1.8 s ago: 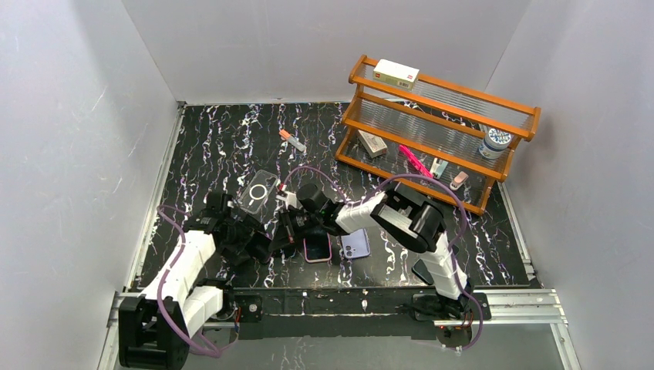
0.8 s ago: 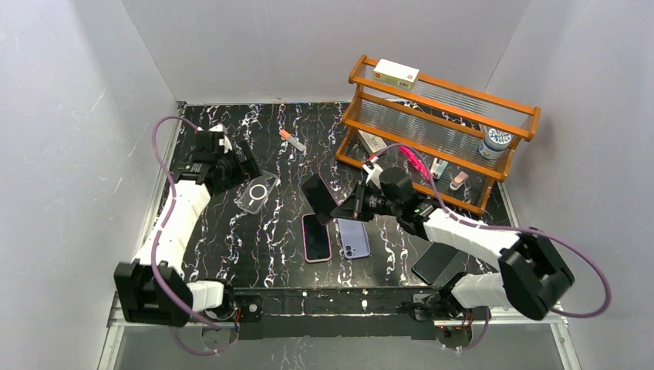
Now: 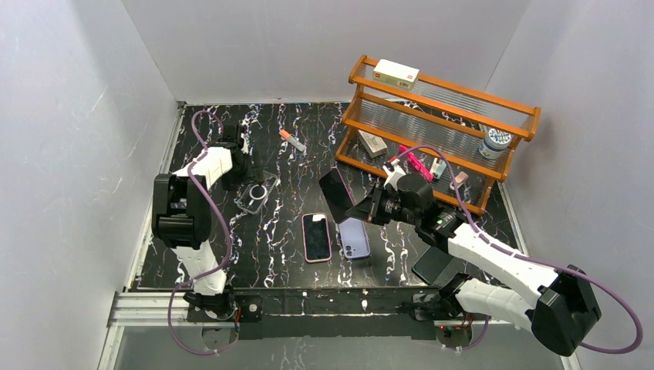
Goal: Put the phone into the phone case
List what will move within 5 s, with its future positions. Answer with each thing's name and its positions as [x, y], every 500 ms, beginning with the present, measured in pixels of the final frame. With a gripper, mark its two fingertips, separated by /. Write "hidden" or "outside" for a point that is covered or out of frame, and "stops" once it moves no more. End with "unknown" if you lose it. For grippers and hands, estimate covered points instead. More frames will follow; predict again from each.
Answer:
dark phone with purple edge: [336, 195] [336, 198] [334, 201] [322, 205] [301, 207] [283, 209] [279, 211] [274, 214] stops
clear phone case with white ring: [257, 192] [263, 196] [270, 207] [273, 217] stops
robot's left gripper: [240, 189]/[260, 184] [251, 196]/[256, 195] [263, 219]/[263, 219] [264, 231]/[272, 226] [243, 208]/[261, 188] [250, 216]/[262, 198] [256, 220]/[264, 206] [258, 222]/[265, 210] stops
robot's right gripper: [348, 213]/[349, 213] [349, 213]/[349, 213] [347, 217]/[347, 217] [337, 219]/[338, 220] [311, 217]/[312, 217] [291, 224]/[292, 224] [285, 224]/[287, 225] [283, 230]/[284, 231] [281, 232]/[288, 233] [289, 234]/[301, 235] [286, 219]/[296, 218]

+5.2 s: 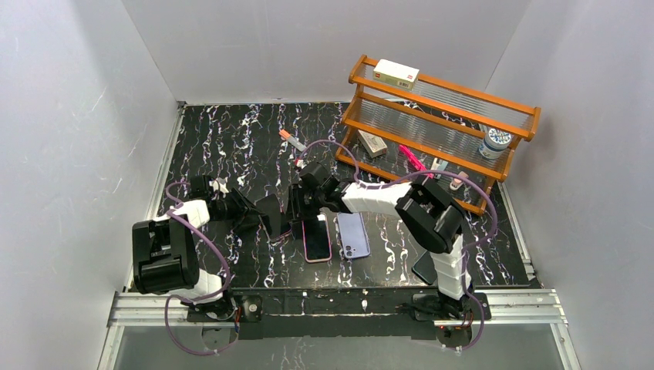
dark phone with purple edge: [273, 217] [271, 216] [271, 216] [272, 216] [273, 214] [274, 211] [275, 210] [275, 210] [275, 210] [276, 211] [292, 195]
clear phone case with white ring: [273, 220] [271, 218] [271, 217] [272, 217] [273, 215] [274, 212] [275, 211] [275, 211] [275, 211] [276, 211] [292, 195]
robot's left gripper: [260, 221]/[265, 213] [261, 220]/[264, 216] [261, 219]/[262, 218] [261, 219]/[262, 217] [263, 218]/[264, 216] [267, 218]/[268, 216] [268, 218]/[269, 216] [267, 219]/[269, 216] [267, 220]/[269, 216] [265, 221]/[271, 208] [261, 205]/[268, 189]
robot's right gripper: [285, 220]/[293, 219] [284, 221]/[286, 220] [280, 217]/[292, 216] [277, 211]/[290, 212] [273, 210]/[286, 213] [272, 197]/[282, 204] [273, 200]/[281, 205] [275, 208]/[279, 210] [274, 210]/[279, 213] [278, 213]/[279, 213] [295, 198]/[296, 199]

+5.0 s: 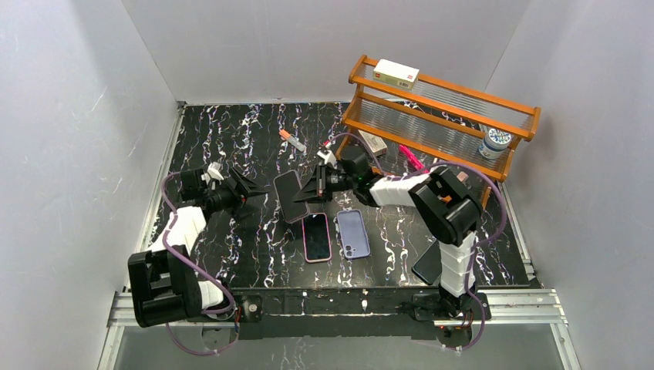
dark phone with purple edge: [291, 196] [292, 193] [291, 191] [294, 194] [297, 199] [296, 197] [295, 191] [292, 183] [292, 183] [295, 185] [299, 186]
clear phone case with white ring: [291, 196] [292, 193] [291, 191] [294, 194] [297, 199] [296, 197] [295, 191] [292, 183] [292, 183] [295, 185] [299, 186]
robot's left gripper: [261, 207]/[268, 190] [277, 191]/[277, 179] [289, 187]/[289, 186] [291, 190]/[291, 189] [295, 196]/[295, 195] [296, 198]/[296, 197] [294, 193]/[294, 192] [291, 180]/[291, 179] [290, 179]/[290, 178] [294, 187]/[294, 186] [296, 192]/[295, 183]
robot's right gripper: [294, 200]/[295, 200] [296, 196]/[296, 197] [296, 194]/[296, 195] [302, 186]/[304, 191] [304, 175]/[306, 180] [305, 180]/[305, 181] [309, 189]/[313, 195] [308, 205]/[310, 208] [306, 206]/[306, 206] [304, 201]/[306, 204] [307, 196]/[307, 197]

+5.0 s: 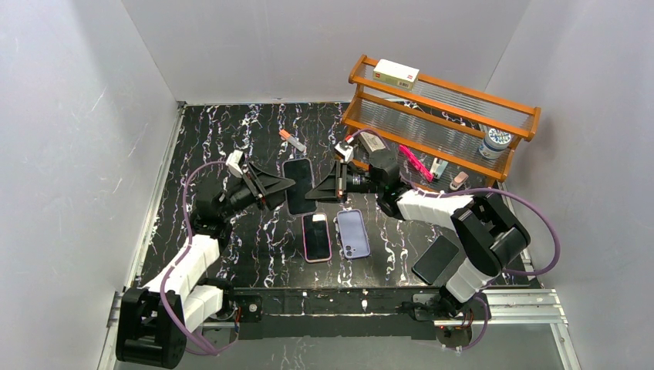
dark phone with purple edge: [299, 186] [309, 180] [311, 180] [312, 179] [314, 186] [304, 204] [285, 229] [283, 235] stops
clear phone case with white ring: [299, 186] [309, 180] [311, 180] [312, 179] [314, 186] [304, 204] [285, 229] [283, 235] stops
robot's left gripper: [296, 192]/[295, 183] [295, 200]/[295, 193] [299, 203]/[299, 198] [302, 203]/[302, 203] [295, 207]/[300, 198] [253, 190]/[278, 181] [222, 200]/[251, 190] stops
robot's right gripper: [307, 196]/[307, 196] [314, 189]/[315, 190] [316, 189]/[316, 190] [317, 189]/[317, 190] [319, 194]/[319, 195] [305, 210]/[305, 211] [285, 239]/[286, 239] [286, 236]/[300, 241] [328, 214]/[353, 228] [411, 232]/[431, 256] [432, 244]/[450, 268]

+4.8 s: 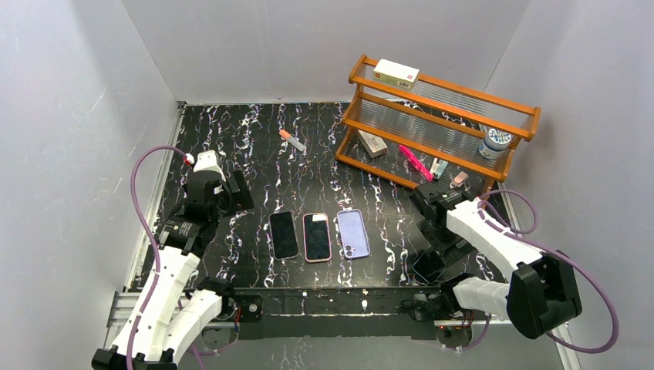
black phone: [435, 260] [435, 260] [435, 260] [434, 260] [424, 251] [412, 243] [409, 241] [408, 241] [401, 237] [394, 233] [387, 231]
robot's right gripper: [430, 239]/[448, 264] [431, 243]/[449, 267] [426, 240]/[443, 265] [445, 237]/[452, 265] [431, 230]/[441, 258] [408, 224]/[425, 248] [401, 229]/[420, 251] [400, 235]/[418, 256] [395, 233]/[414, 249] [386, 226]/[407, 238] [375, 227]/[396, 236]

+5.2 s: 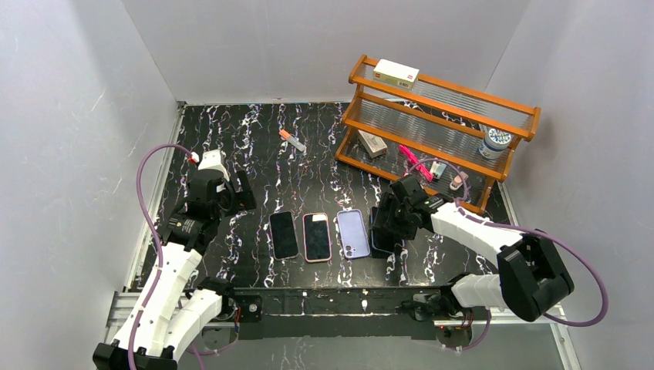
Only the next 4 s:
black phone: [383, 231] [384, 231] [378, 228] [364, 235] [358, 236] stops
robot's left gripper: [223, 200]/[253, 192] [223, 200]/[253, 192] [223, 200]/[253, 192] [222, 200]/[252, 192] [221, 200]/[251, 192] [221, 200]/[251, 192] [276, 203]/[292, 196] [315, 231]/[328, 227] [331, 238]/[343, 235]
robot's right gripper: [372, 227]/[394, 235] [373, 229]/[396, 235] [368, 228]/[389, 233] [353, 234]/[374, 237] [344, 236]/[367, 236] [342, 235]/[366, 233] [359, 216]/[372, 218] [357, 227]/[363, 229] [359, 227]/[366, 230]

